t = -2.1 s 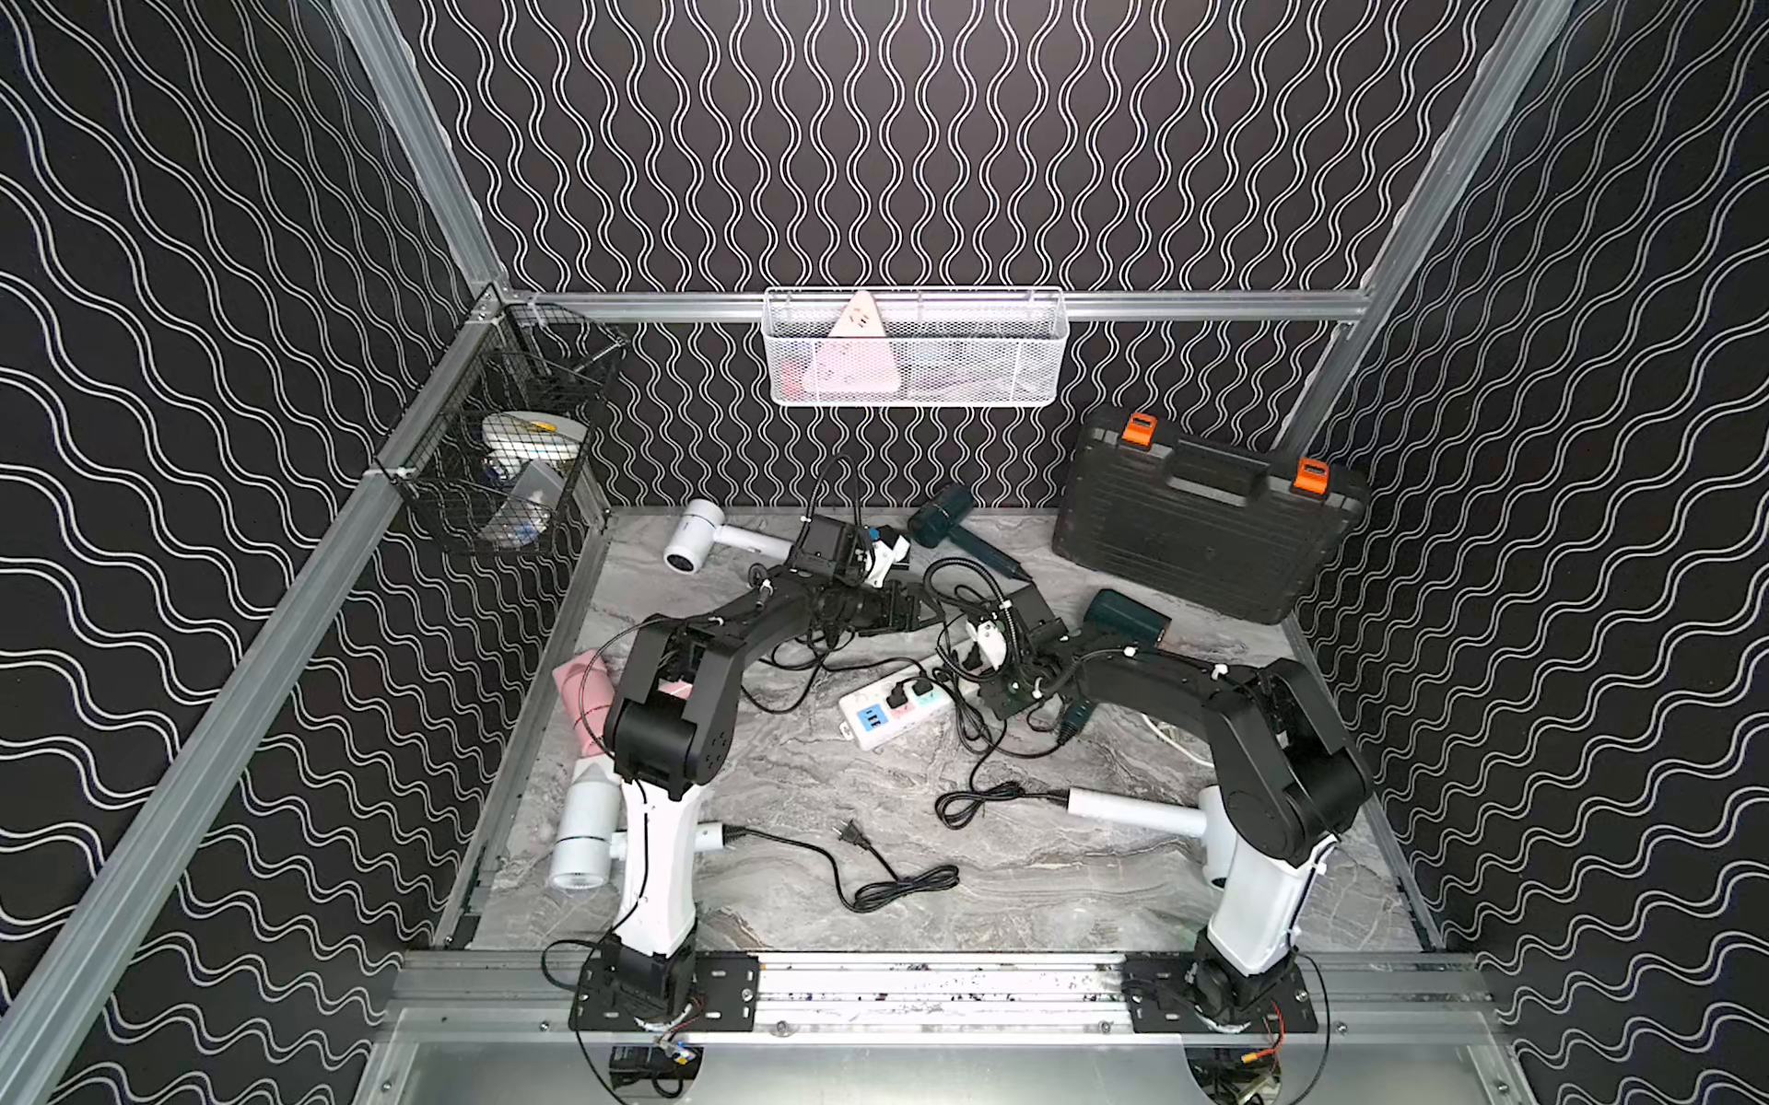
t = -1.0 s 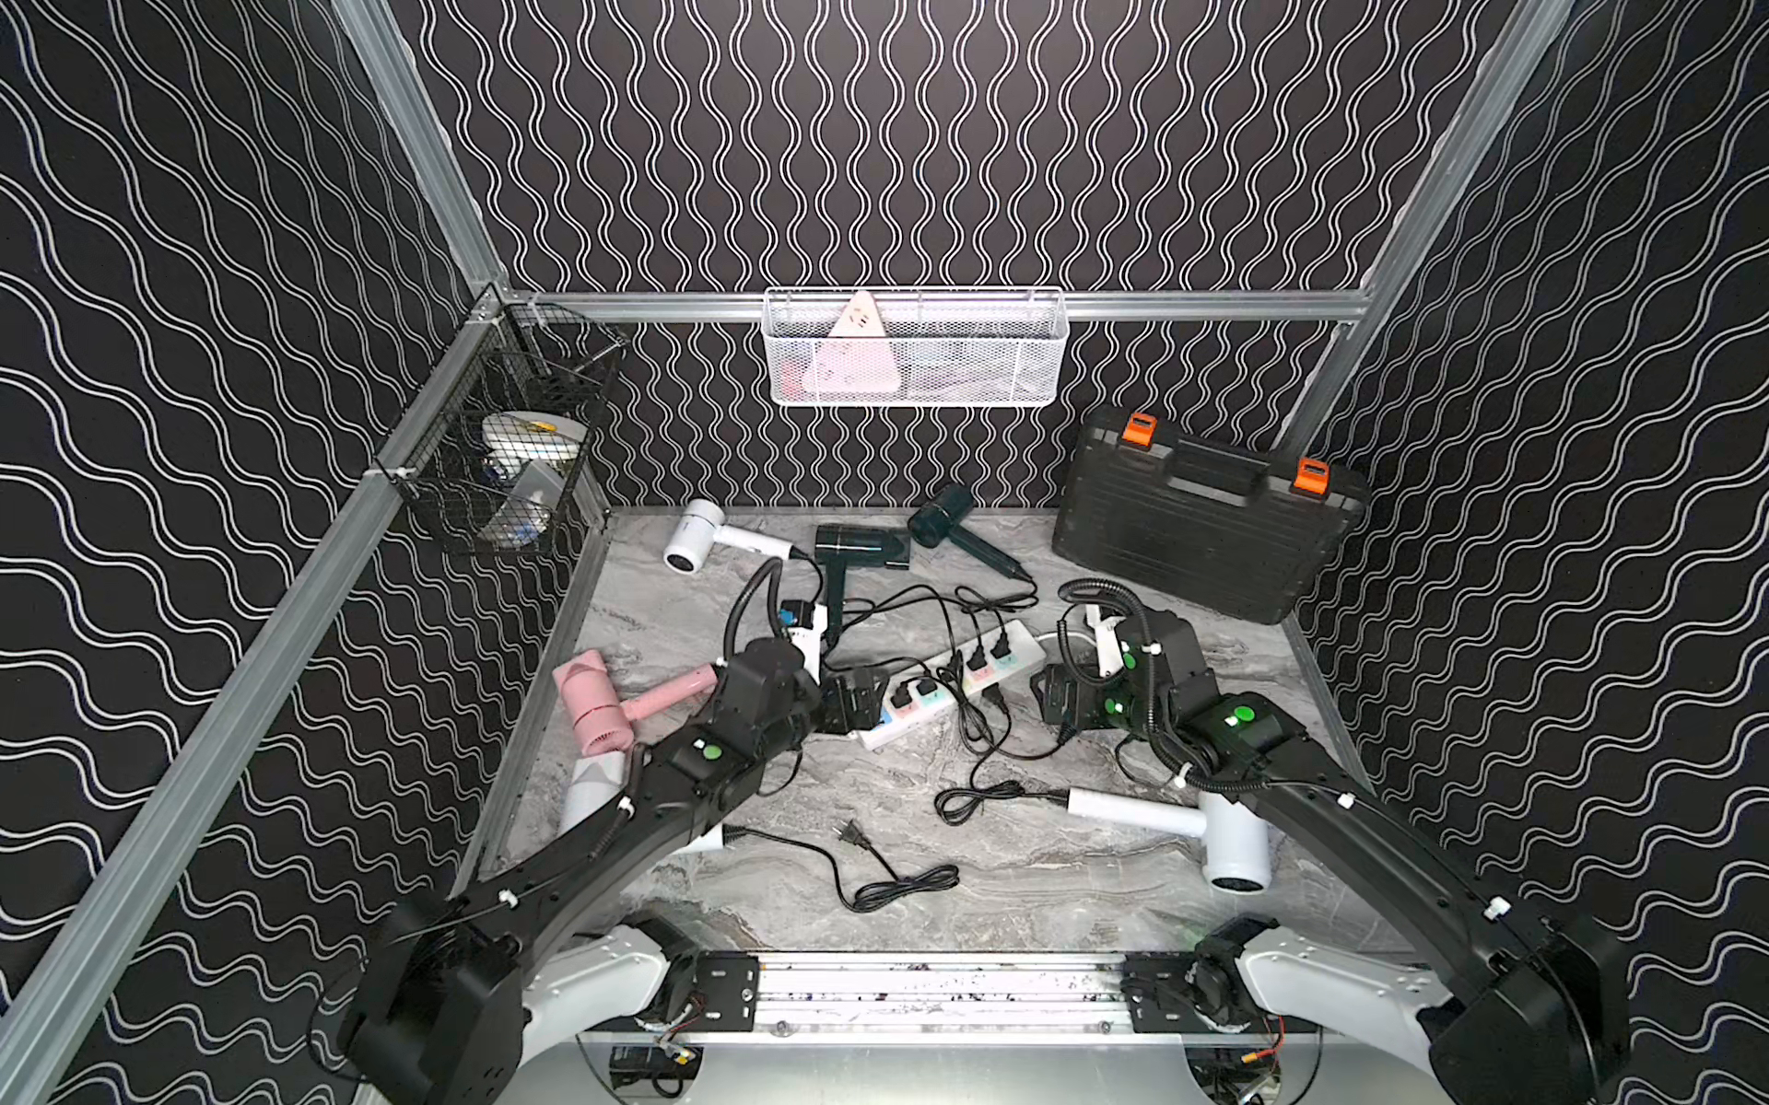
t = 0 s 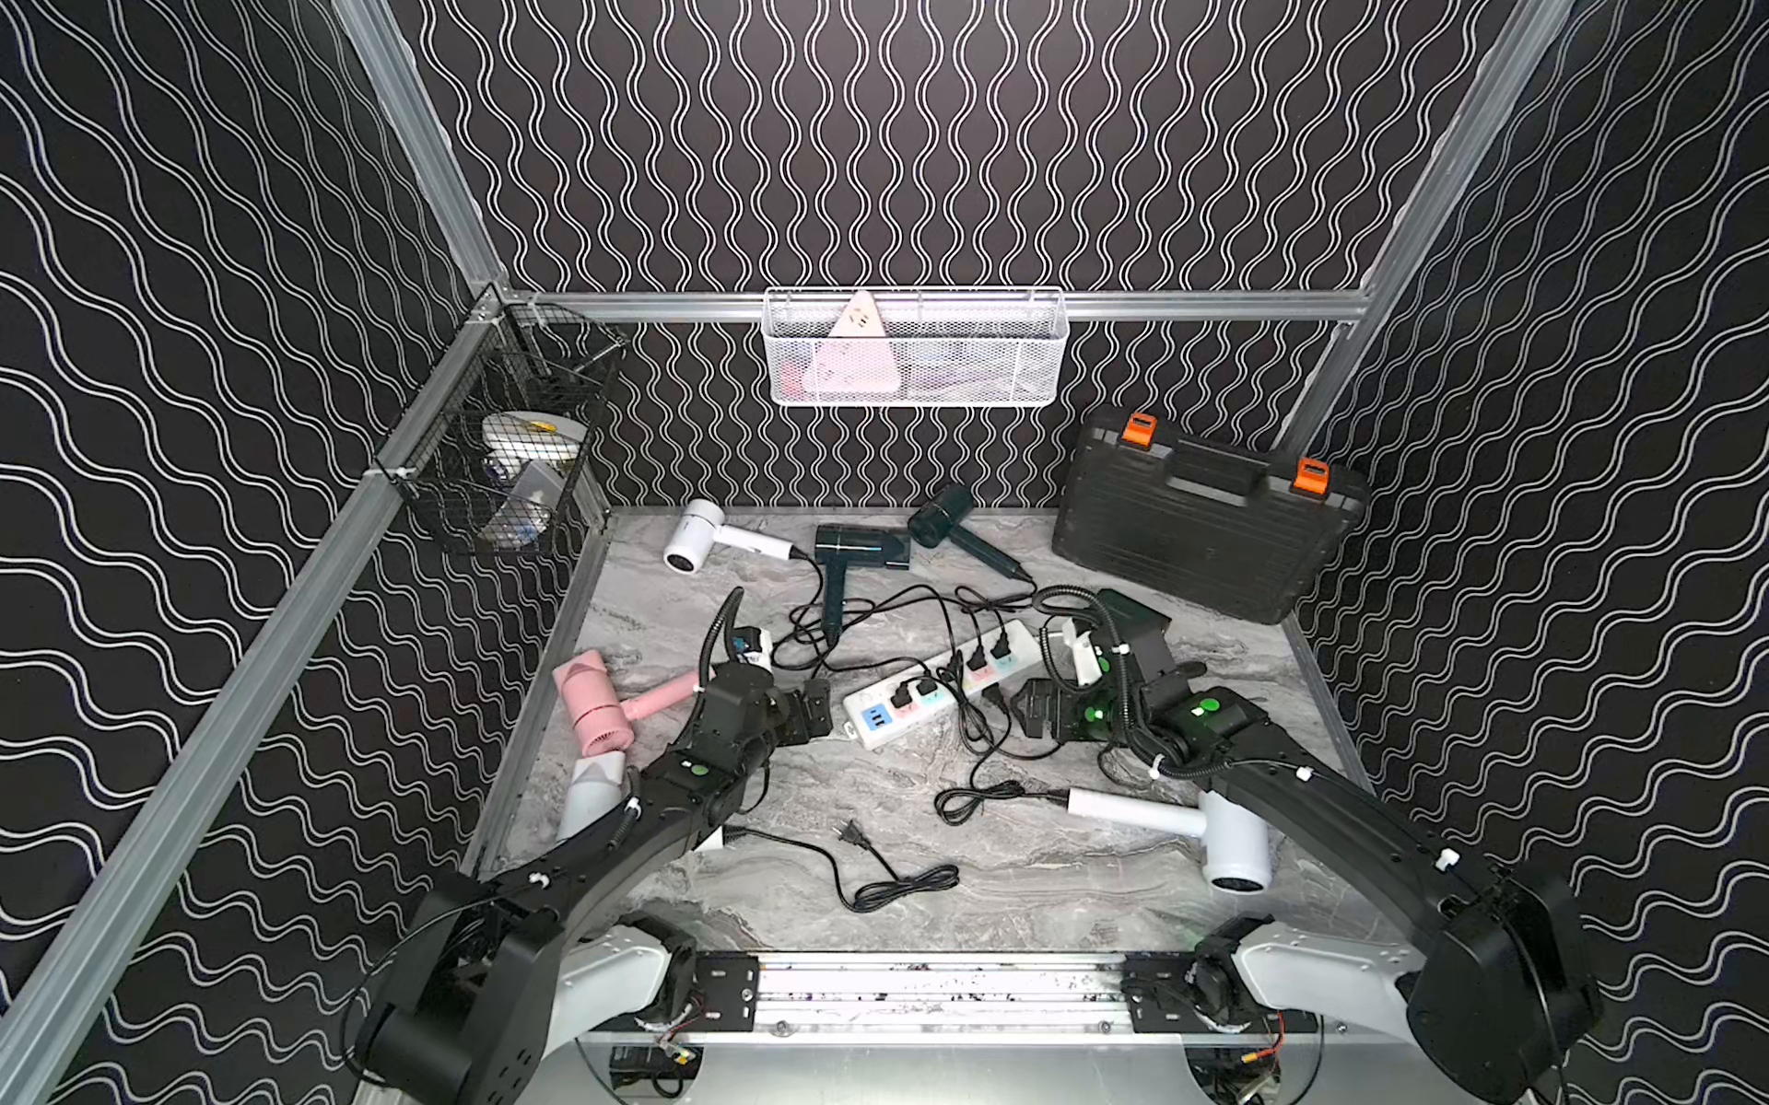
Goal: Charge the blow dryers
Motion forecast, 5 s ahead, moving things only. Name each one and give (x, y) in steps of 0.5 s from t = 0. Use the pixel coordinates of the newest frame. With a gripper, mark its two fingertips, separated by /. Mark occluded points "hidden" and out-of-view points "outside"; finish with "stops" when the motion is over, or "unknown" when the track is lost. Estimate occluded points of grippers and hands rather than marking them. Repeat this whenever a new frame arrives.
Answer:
robot's left gripper: (764, 694)/(828, 685) (761, 718)/(807, 689) (759, 703)/(799, 673) (755, 703)/(797, 673) (758, 707)/(799, 677) (796, 700)/(831, 678) (873, 689)/(899, 686) (916, 713)/(943, 718) (937, 723)/(948, 726) stops
robot's right gripper: (1010, 705)/(1074, 707) (924, 789)/(982, 759) (875, 865)/(925, 813) (882, 870)/(903, 846) (888, 851)/(891, 848) (926, 809)/(930, 807) (941, 782)/(945, 780) (946, 773)/(950, 771) (951, 773)/(954, 771) (941, 770)/(963, 762) (933, 761)/(950, 753)

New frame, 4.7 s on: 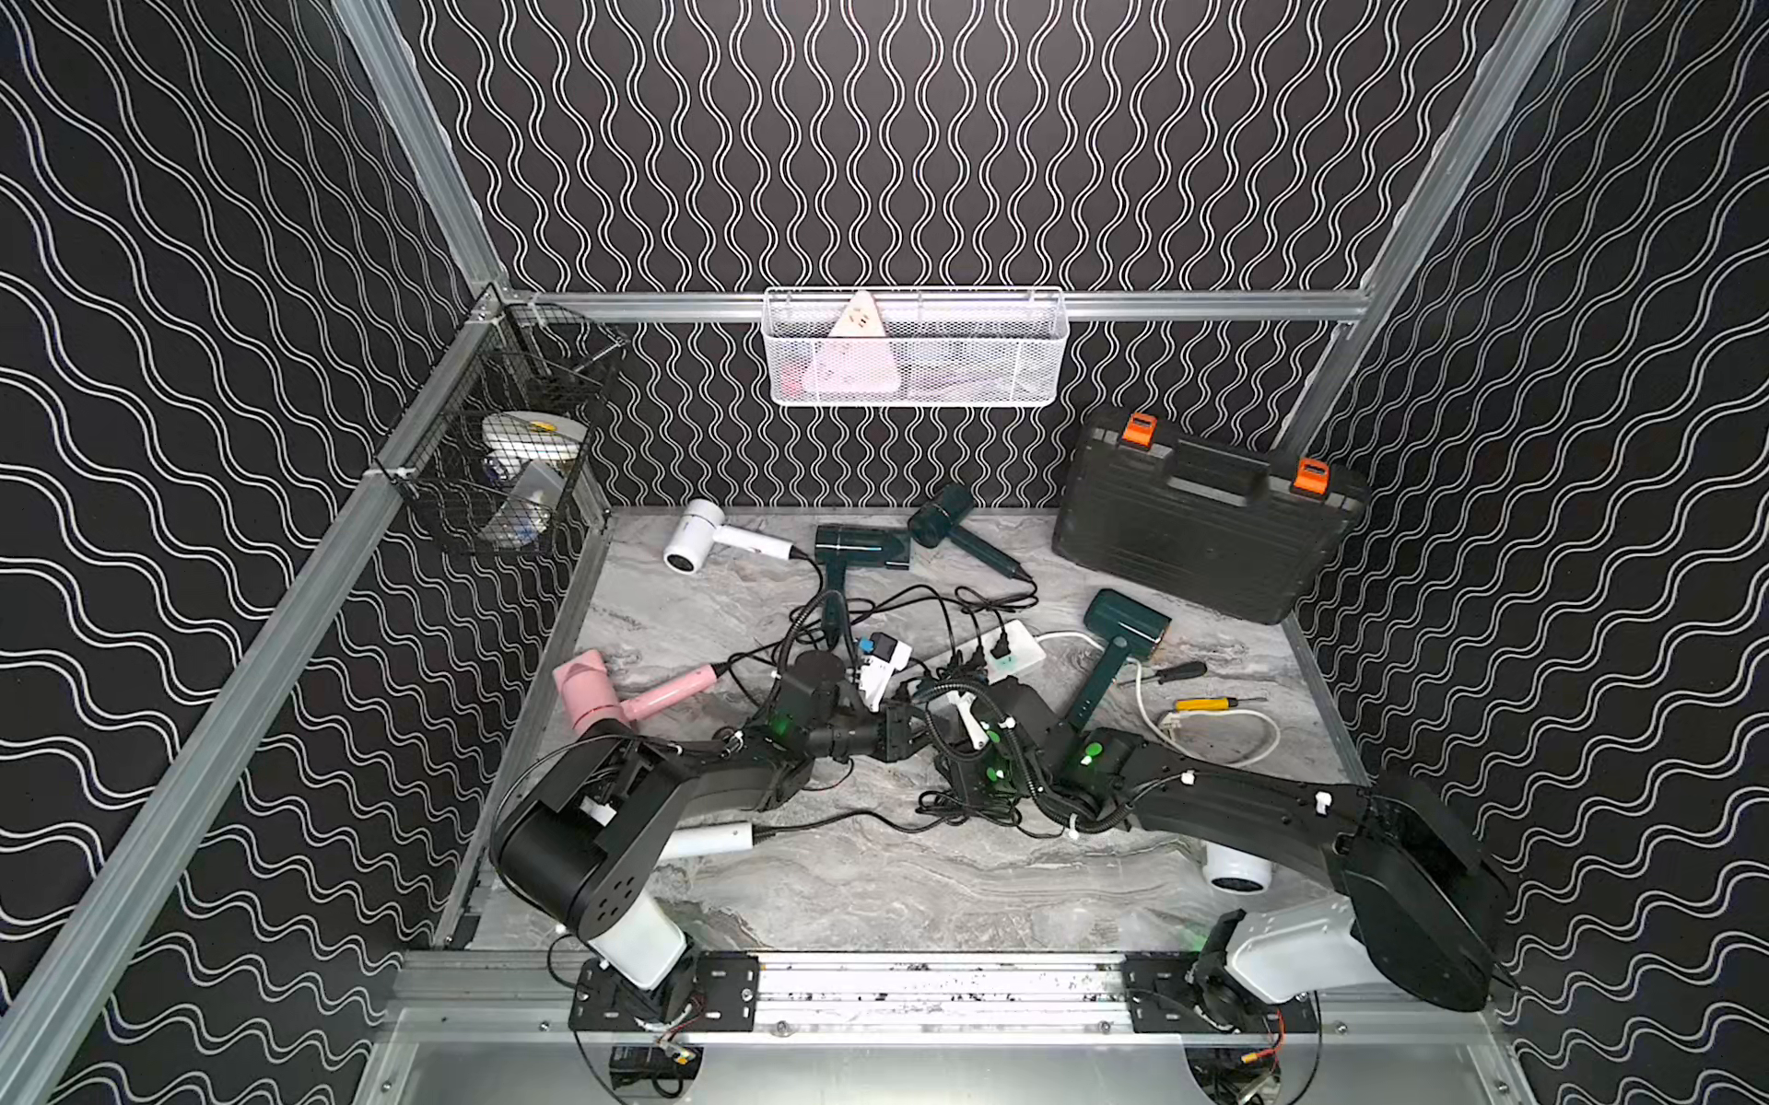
robot's left gripper: (941, 725)/(948, 727) (943, 728)/(950, 729) (943, 728)/(950, 729) (902, 703)/(936, 707) (809, 671)/(854, 658) (842, 650)/(860, 643) (851, 663)/(868, 658) (839, 674)/(860, 667) (835, 676)/(856, 669) (830, 702)/(850, 696) (845, 677)/(869, 668)

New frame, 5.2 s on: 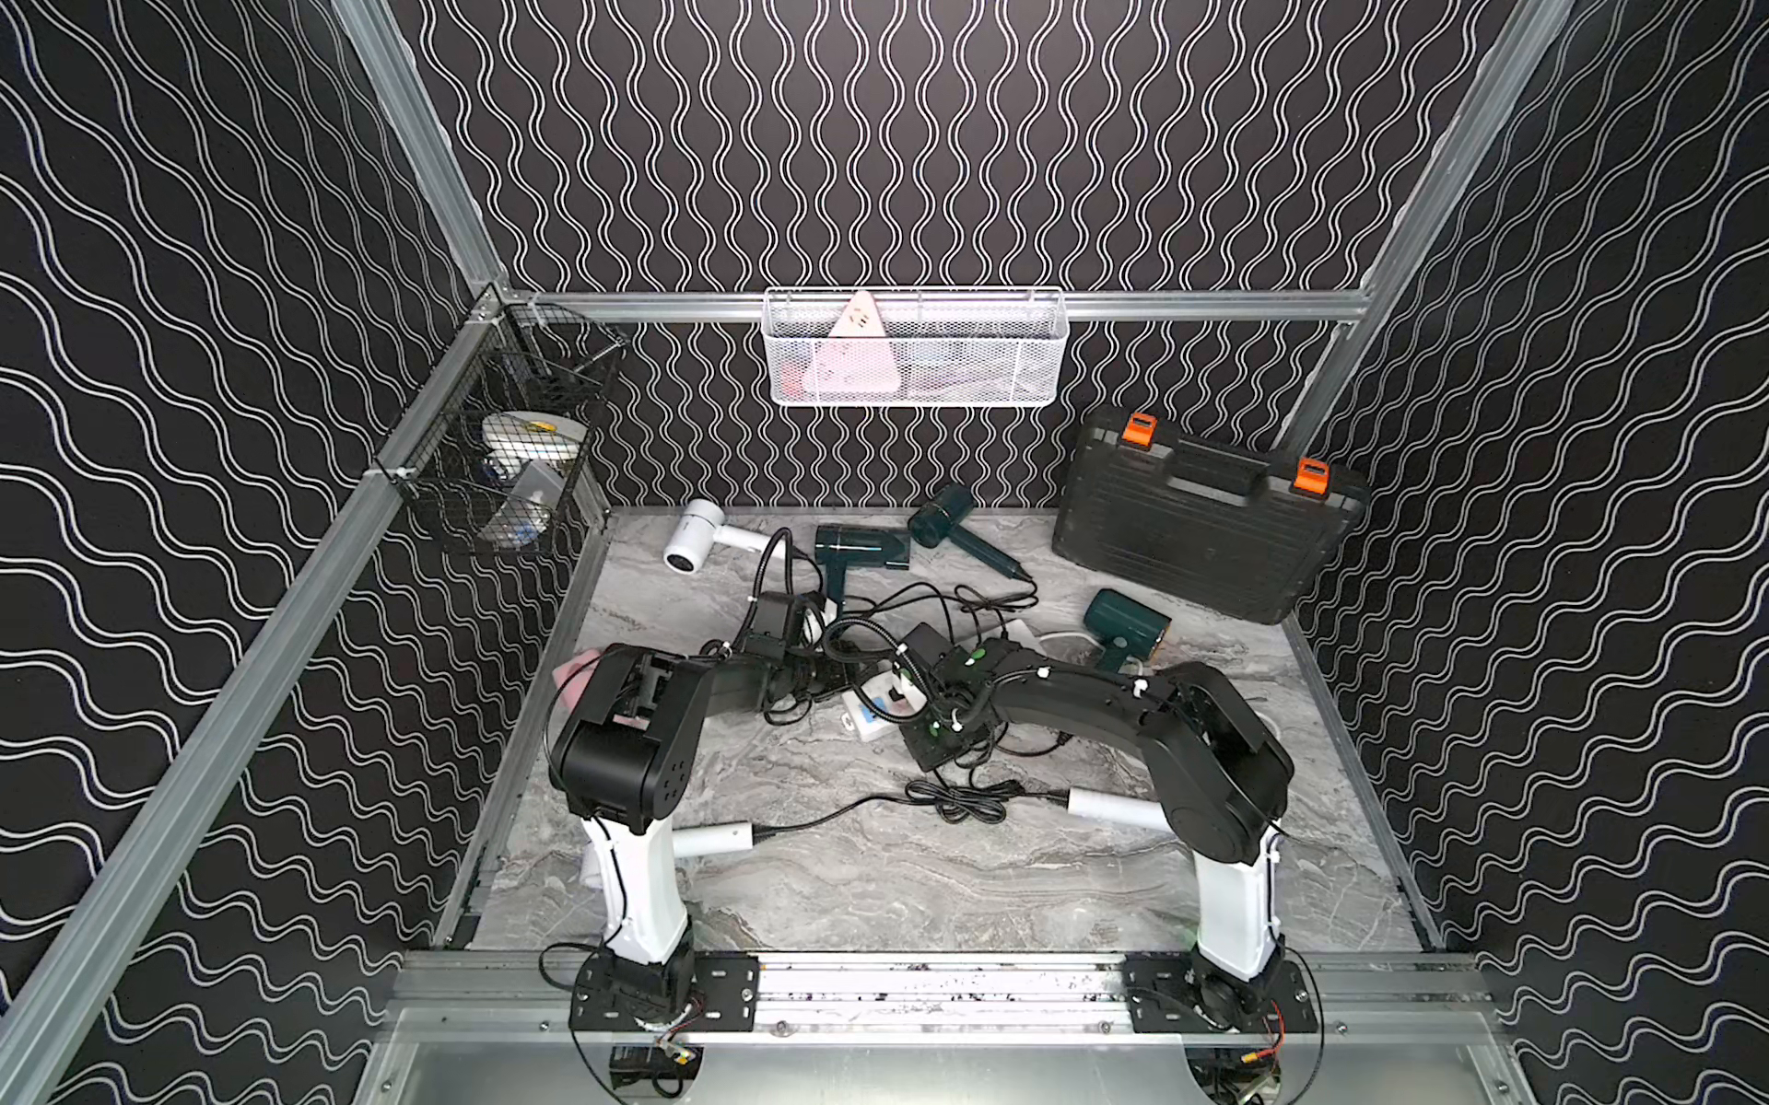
robot's left gripper: (855, 677)/(877, 669) (876, 673)/(896, 667) (838, 682)/(872, 671) (880, 733)/(915, 724) (922, 759)/(935, 753) (932, 756)/(938, 752) (934, 760)/(938, 754) (937, 760)/(940, 753) (939, 758)/(942, 751) (942, 760)/(945, 753) (905, 702)/(919, 689)
robot's right gripper: (923, 756)/(928, 754) (930, 752)/(937, 749) (944, 756)/(950, 753) (938, 767)/(944, 763) (929, 772)/(935, 769) (930, 785)/(956, 765) (943, 795)/(994, 759) (947, 781)/(968, 764) (946, 775)/(957, 765) (946, 770)/(951, 766) (944, 760)/(949, 757)

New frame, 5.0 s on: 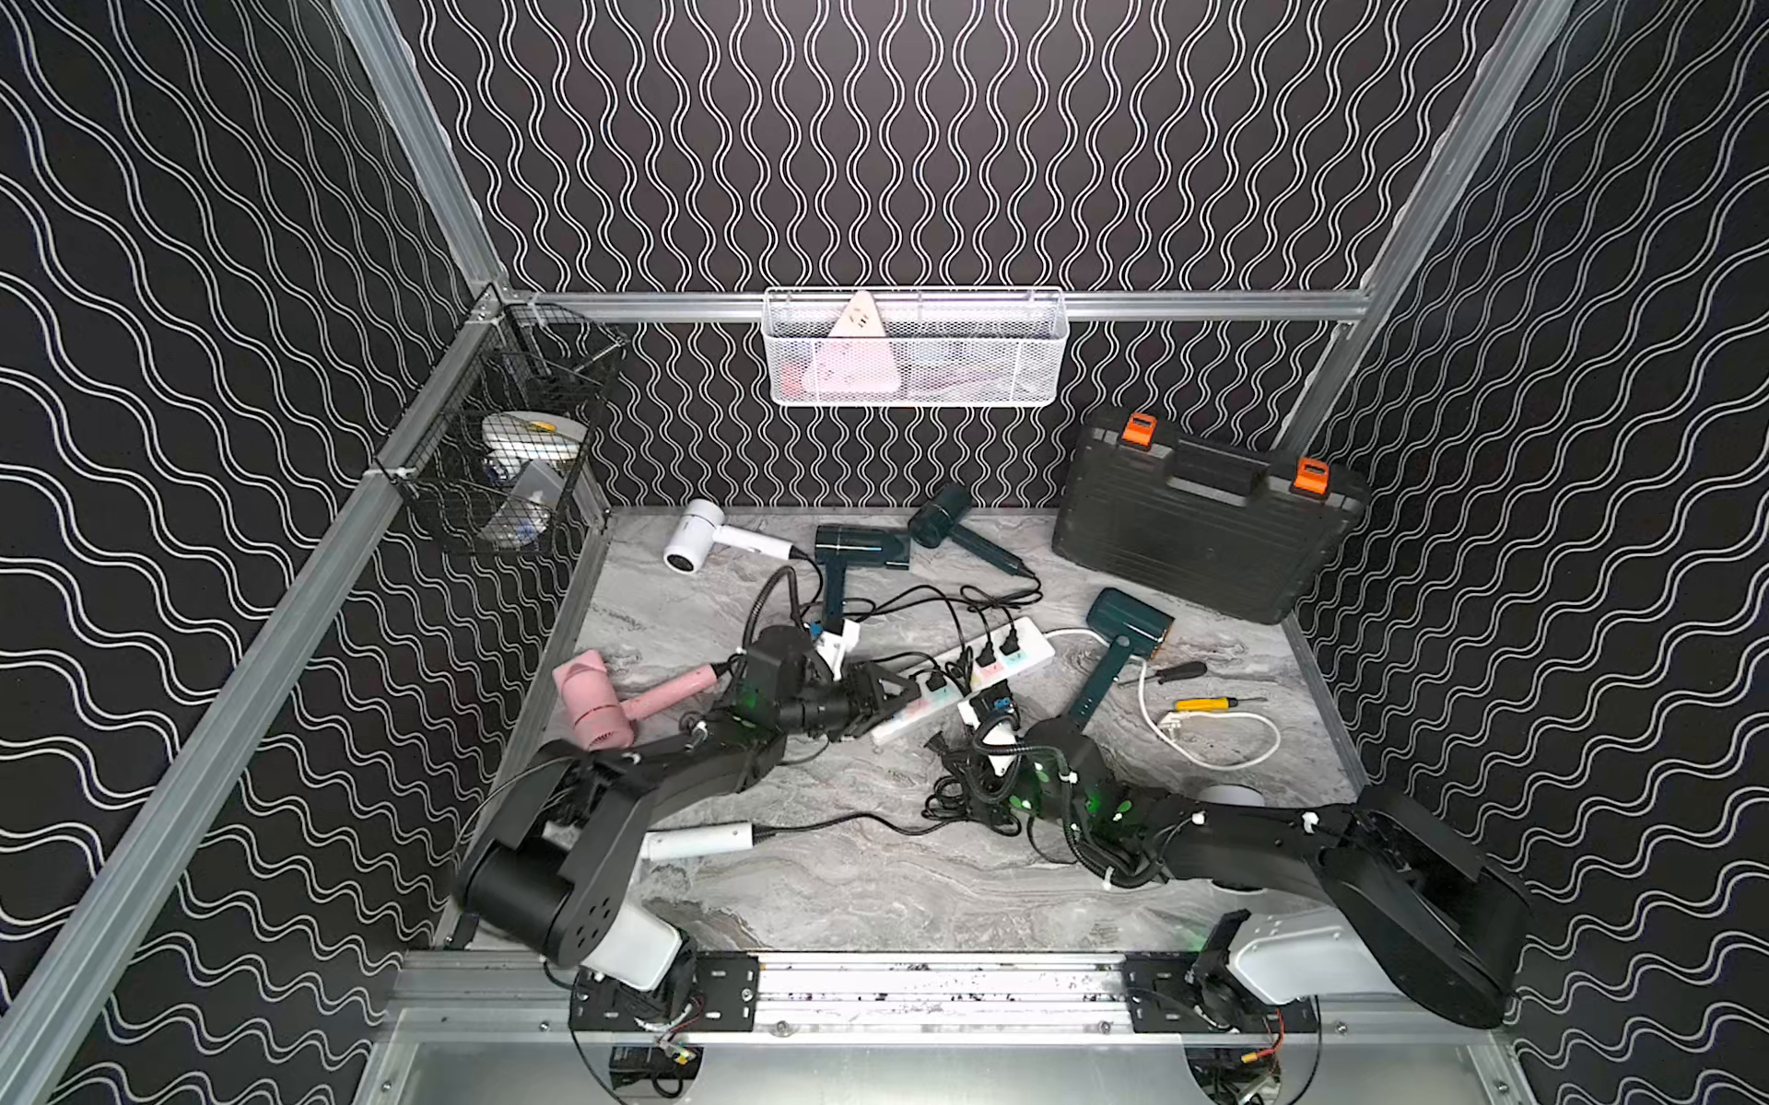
robot's left gripper: (905, 703)/(919, 689) (850, 687)/(867, 679) (870, 667)/(888, 662) (896, 666)/(913, 663) (898, 668)/(913, 666) (898, 669)/(912, 667) (898, 669)/(911, 668) (899, 670)/(910, 668) stops

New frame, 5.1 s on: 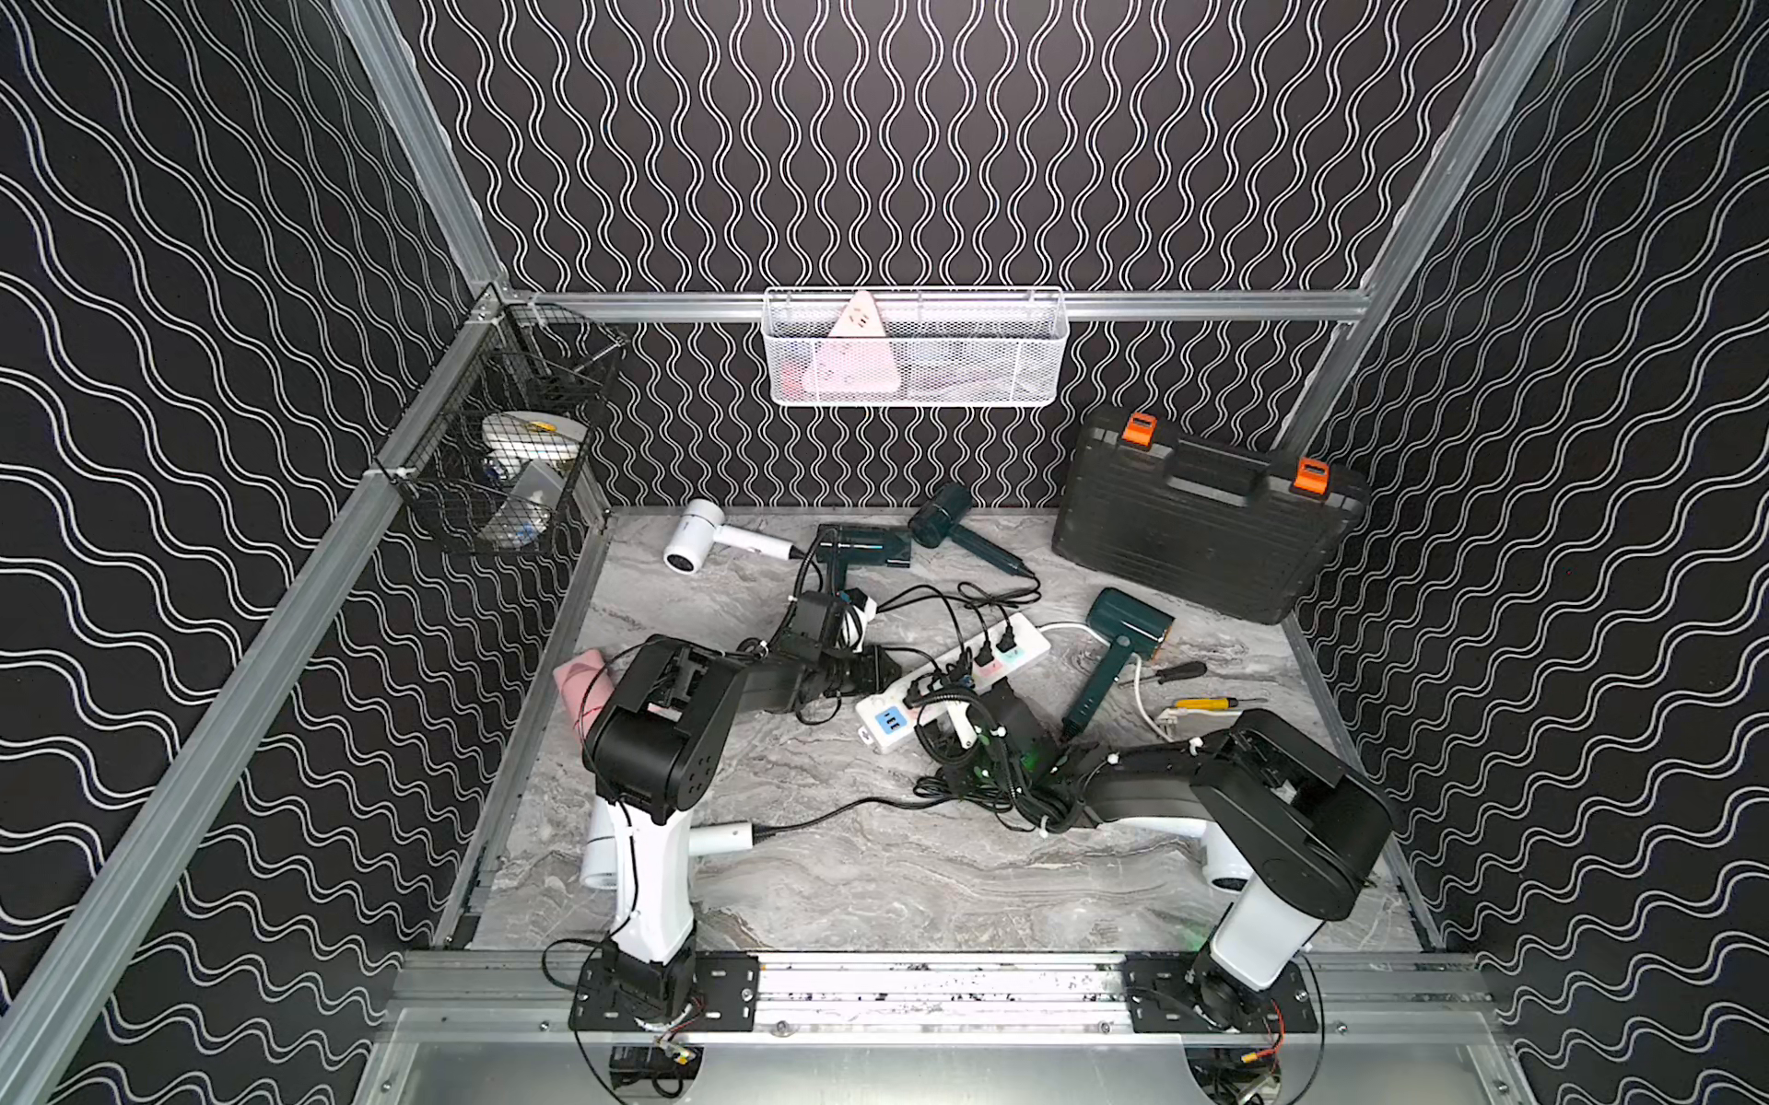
robot's left gripper: (890, 680)/(901, 679) (888, 675)/(899, 675) (887, 674)/(899, 673) (864, 679)/(880, 677) (830, 700)/(864, 691) (819, 687)/(878, 675) (779, 656)/(845, 652) (742, 665)/(814, 662) (707, 699)/(776, 704) (693, 663)/(761, 663) (692, 664)/(758, 663)
robot's right gripper: (937, 742)/(943, 739) (933, 739)/(938, 736) (933, 737)/(938, 735) (931, 733)/(936, 730) (916, 716)/(940, 705) (929, 719)/(986, 692) (1000, 671)/(1069, 643) (1125, 615)/(1200, 628) (1189, 681)/(1253, 719) (1171, 655)/(1235, 682) (1148, 652)/(1212, 671)

